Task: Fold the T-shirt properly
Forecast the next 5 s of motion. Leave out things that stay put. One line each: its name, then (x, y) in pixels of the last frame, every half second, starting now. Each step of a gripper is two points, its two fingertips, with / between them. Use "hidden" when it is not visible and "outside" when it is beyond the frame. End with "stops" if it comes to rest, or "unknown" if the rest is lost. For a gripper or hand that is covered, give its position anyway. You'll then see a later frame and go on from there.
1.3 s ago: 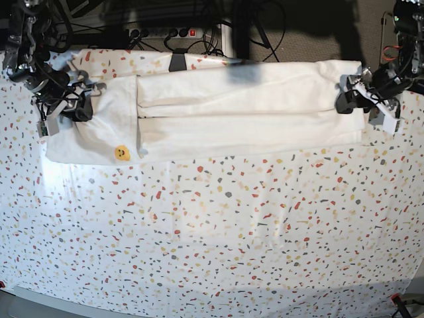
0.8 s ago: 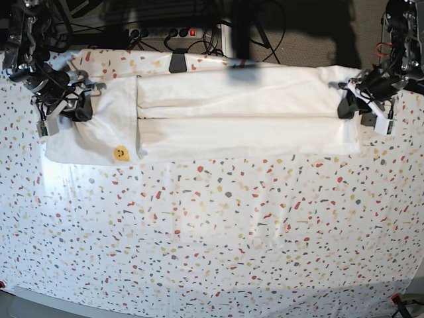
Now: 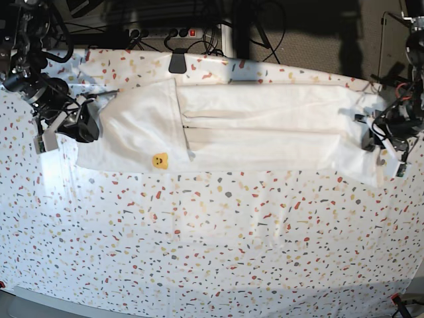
white T-shirt: (227, 129) (194, 129) (193, 129) (193, 129) (193, 129) (193, 129) (193, 128) (190, 127) (191, 133) (194, 140) (209, 143)
robot's left gripper: (368, 143)/(365, 143) (270, 135)/(267, 134) (238, 149)/(220, 142) (260, 156)/(243, 147) (295, 157)/(278, 149) (295, 158)/(278, 149) (295, 159)/(278, 150) (295, 158)/(278, 149) (290, 132)/(274, 124) (256, 123)/(241, 115) (255, 124)/(240, 115)
robot's right gripper: (99, 145)/(93, 148) (99, 145)/(93, 147) (99, 145)/(93, 147) (100, 142)/(94, 144) (91, 156)/(68, 162) (85, 161)/(69, 157) (109, 145)/(97, 142) (105, 145)/(104, 145) (61, 160)/(59, 159) (129, 187)/(127, 188) (235, 167)/(233, 169)

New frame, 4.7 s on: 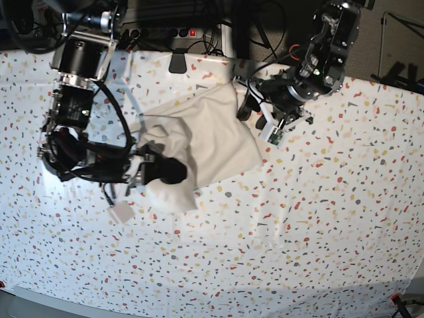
white T-shirt: (195, 143) (213, 142) (220, 140) (224, 140) (222, 142) (220, 143) (224, 149) (228, 155) (233, 161) stops
robot's left gripper: (255, 124)/(240, 115) (255, 124)/(240, 115) (275, 128)/(261, 119) (352, 153)/(336, 149) (266, 125)/(266, 125) (254, 101)/(254, 101) (264, 153)/(264, 153) (260, 190)/(260, 190) (265, 200)/(265, 200) (313, 142)/(313, 142) (352, 46)/(352, 46)
robot's right gripper: (176, 186)/(174, 187) (258, 155)/(252, 160) (271, 165)/(259, 178) (209, 220)/(193, 228) (208, 222)/(207, 223) (204, 193)/(203, 193) (178, 157)/(177, 158) (221, 142)/(220, 142) (202, 156)/(201, 157) (118, 121)/(117, 121) (122, 34)/(122, 34)

